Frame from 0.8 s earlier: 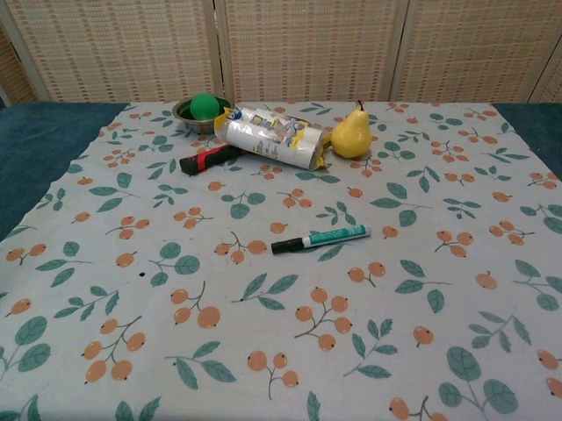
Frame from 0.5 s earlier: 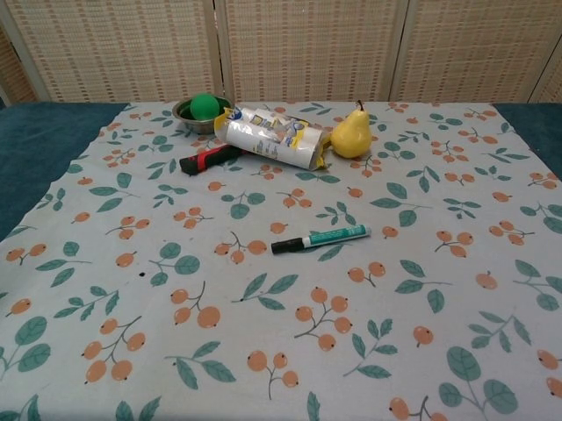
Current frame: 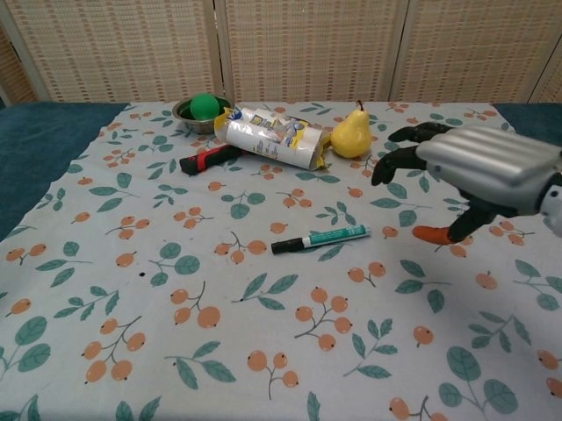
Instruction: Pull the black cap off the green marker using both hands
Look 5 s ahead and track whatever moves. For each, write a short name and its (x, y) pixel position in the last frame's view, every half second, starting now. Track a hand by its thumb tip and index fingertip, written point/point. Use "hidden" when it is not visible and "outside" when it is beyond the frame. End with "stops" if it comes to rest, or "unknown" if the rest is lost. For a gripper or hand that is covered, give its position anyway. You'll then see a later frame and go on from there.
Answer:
green marker: (332, 237) (332, 237) (334, 239) (332, 239) (325, 231) (313, 197) (300, 193) (293, 193) (288, 196) (284, 200) (283, 202)
black marker cap: (287, 246) (287, 246) (290, 248) (288, 245) (279, 237) (265, 202) (250, 194) (243, 193) (239, 196) (234, 197) (233, 199)
left robot hand: outside outside outside outside outside (84, 232)/(110, 194) (166, 214)/(174, 188) (211, 210)/(209, 192) (223, 208)/(217, 193) (230, 204)/(220, 192) (235, 207)/(223, 194)
right robot hand: (414, 231)/(375, 183) (363, 241)/(342, 215) (344, 247)/(333, 231) (341, 246)/(334, 232) (334, 238)/(328, 225) (323, 206)/(317, 191) (309, 203)/(305, 186) (302, 203)/(297, 187) (297, 206)/(292, 190) (292, 210)/(288, 194) (291, 212)/(287, 195)

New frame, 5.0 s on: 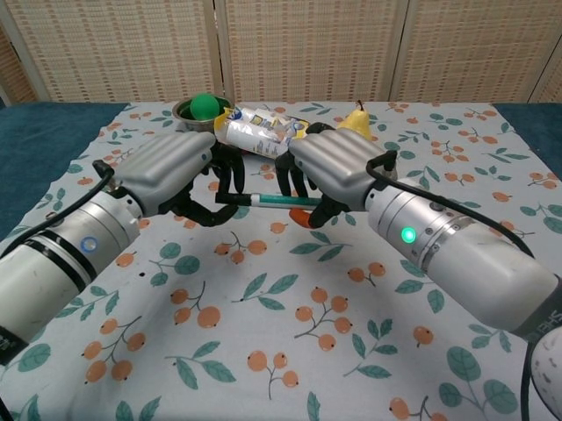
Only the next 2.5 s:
green marker: (283, 202) (282, 200) (284, 195) (297, 193) (315, 214) (319, 232)
black marker cap: (233, 199) (232, 195) (232, 189) (225, 184) (208, 214) (262, 236)
left robot hand: (235, 207)/(223, 194) (235, 203)/(220, 191) (234, 197)/(211, 190) (227, 192)/(189, 190) (210, 221)/(173, 218) (198, 218)/(177, 187)
right robot hand: (291, 212)/(287, 195) (290, 210)/(287, 193) (293, 206)/(289, 189) (308, 204)/(304, 188) (329, 224)/(324, 208) (347, 237)/(337, 207)

